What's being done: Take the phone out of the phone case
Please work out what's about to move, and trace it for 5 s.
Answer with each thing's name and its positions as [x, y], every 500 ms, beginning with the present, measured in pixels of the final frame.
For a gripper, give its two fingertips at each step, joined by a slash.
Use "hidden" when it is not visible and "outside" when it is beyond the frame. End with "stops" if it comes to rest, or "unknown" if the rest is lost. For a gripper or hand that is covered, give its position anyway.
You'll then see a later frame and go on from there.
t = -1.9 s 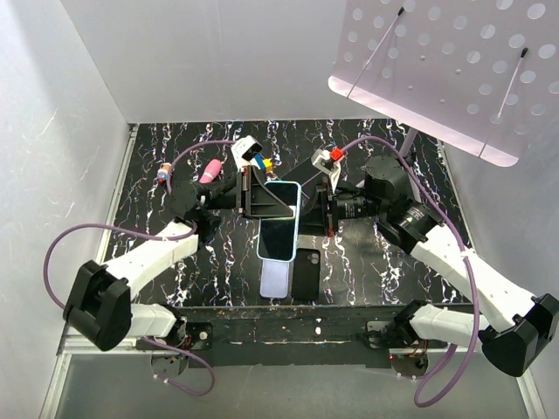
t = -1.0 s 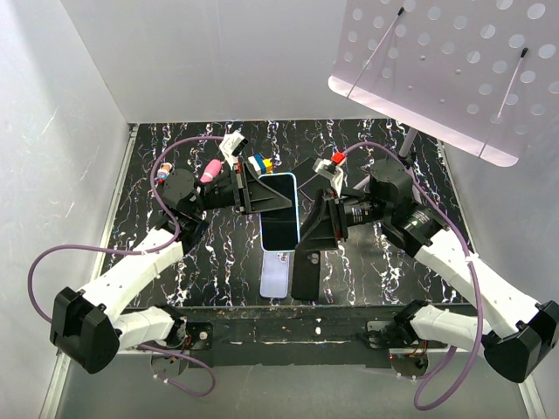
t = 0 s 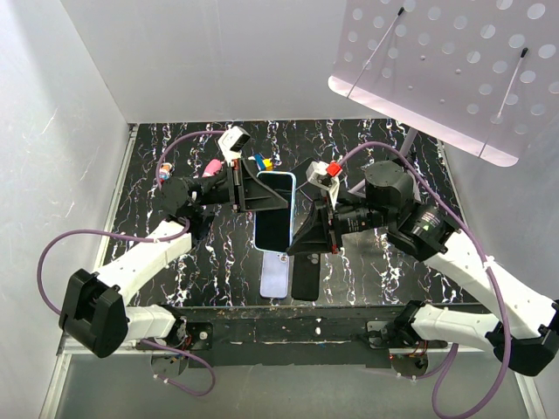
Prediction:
dark-screened phone: [274, 212] [274, 210] [276, 202] [280, 203] [278, 203] [275, 204] [278, 204] [284, 203] [285, 193] [281, 178] [284, 164]
light blue phone case: [274, 212] [274, 210] [276, 202] [280, 203] [278, 203] [275, 204] [278, 204] [284, 203] [285, 193] [281, 178] [284, 164]
robot's left gripper: [291, 202]/[290, 202] [292, 201]/[290, 201] [295, 192]/[294, 191] [298, 190]/[296, 190] [297, 191]/[296, 190] [295, 193]/[293, 192] [299, 193]/[296, 191] [306, 194]/[304, 193] [309, 164]/[307, 162] [290, 154]/[288, 152] [294, 145]/[292, 143]
robot's right gripper: [286, 247]/[286, 247] [283, 246]/[283, 246] [283, 239]/[284, 237] [282, 255]/[283, 240] [277, 249]/[276, 246] [272, 251]/[272, 247] [276, 252]/[275, 247] [281, 252]/[281, 246] [298, 207]/[302, 203] [283, 210]/[295, 198] [276, 205]/[287, 192]

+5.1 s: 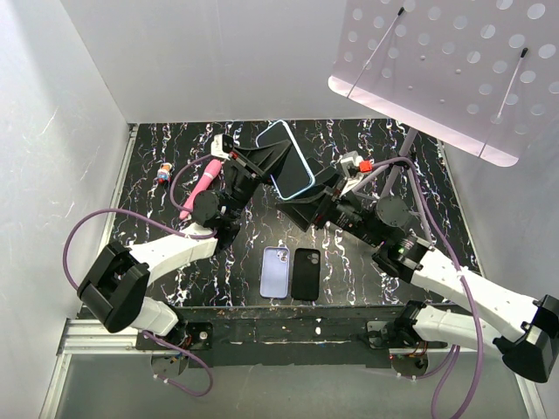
dark-screened phone: [285, 160] [284, 157] [282, 160] [280, 164] [284, 166] [295, 163] [295, 157] [285, 175] [276, 180] [273, 172] [273, 174]
light blue phone case: [285, 160] [284, 157] [282, 160] [280, 164] [284, 166] [295, 163] [295, 157] [285, 175] [276, 180] [273, 172] [273, 174]
robot's left gripper: [292, 141]/[290, 140] [290, 138]/[288, 137] [288, 136]/[286, 135] [291, 150]/[288, 148] [295, 152]/[293, 150] [306, 149]/[304, 147] [307, 144]/[305, 141] [283, 191]/[280, 191] [294, 162]/[295, 162] [288, 159]/[288, 158] [289, 160]/[289, 159]
robot's right gripper: [277, 201]/[286, 190] [279, 192]/[285, 184] [276, 189]/[279, 186] [276, 199]/[279, 194] [282, 202]/[283, 199] [288, 199]/[288, 196] [286, 193]/[287, 190] [303, 213]/[305, 213] [294, 220]/[299, 213] [286, 209]/[286, 205] [283, 210]/[283, 210]

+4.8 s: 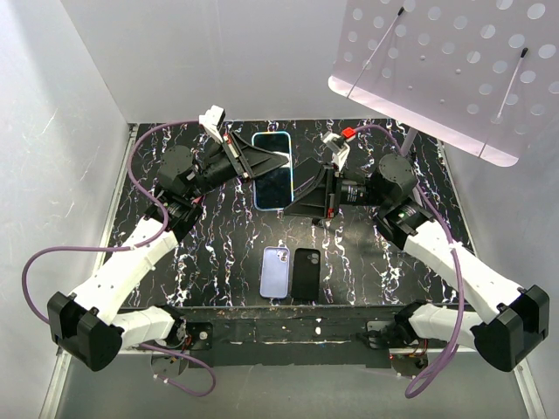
robot's right gripper: [284, 208]/[284, 207] [284, 197]/[284, 197] [282, 209]/[289, 196] [283, 210]/[285, 201] [278, 207]/[278, 207] [279, 207]/[279, 207] [272, 210]/[272, 210] [275, 199]/[276, 198] [292, 210]/[306, 204] [286, 206]/[288, 206] [283, 198]/[285, 200]

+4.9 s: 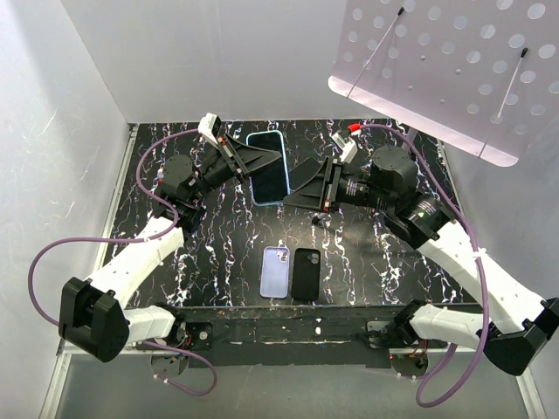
dark-screened phone: [267, 168] [269, 165] [271, 169] [287, 159] [288, 159] [291, 155] [288, 167] [289, 169] [291, 169] [289, 168] [288, 164]
light blue phone case: [267, 168] [269, 165] [271, 169] [287, 160] [288, 160] [291, 156] [284, 167] [267, 210] [246, 263] [245, 273] [245, 275]
robot's left gripper: [281, 155]/[281, 153] [282, 152]/[281, 150] [284, 181]/[288, 174] [278, 190]/[281, 189] [279, 191]/[280, 191] [282, 185]/[284, 183] [278, 179]/[278, 178] [236, 244]/[238, 243] [234, 281]/[235, 280] [231, 292]/[240, 287] [226, 271]/[247, 259]
robot's right gripper: [284, 199]/[286, 200] [276, 193]/[278, 195] [278, 195]/[278, 195] [289, 186]/[289, 186] [289, 185]/[289, 185] [291, 179]/[291, 179] [291, 188]/[291, 188] [300, 189]/[300, 189] [294, 194]/[294, 194] [281, 190]/[281, 190] [283, 172]/[283, 172]

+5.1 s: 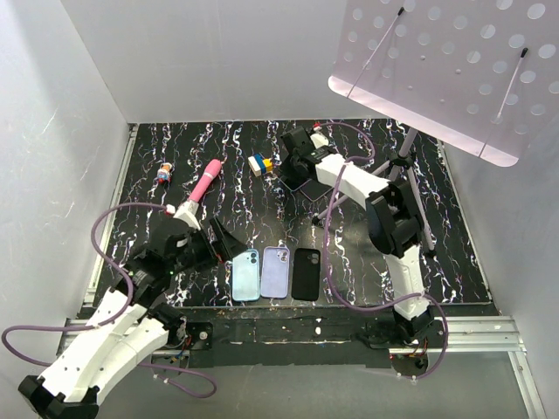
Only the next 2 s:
robot's left gripper: [224, 256]/[246, 246] [212, 246]/[237, 239] [211, 245]/[236, 239] [211, 244]/[237, 238] [210, 213]/[236, 206]
robot's right gripper: [284, 174]/[284, 174] [278, 172]/[278, 172] [273, 166]/[276, 170] [274, 171]/[286, 181] [327, 197]/[350, 198]

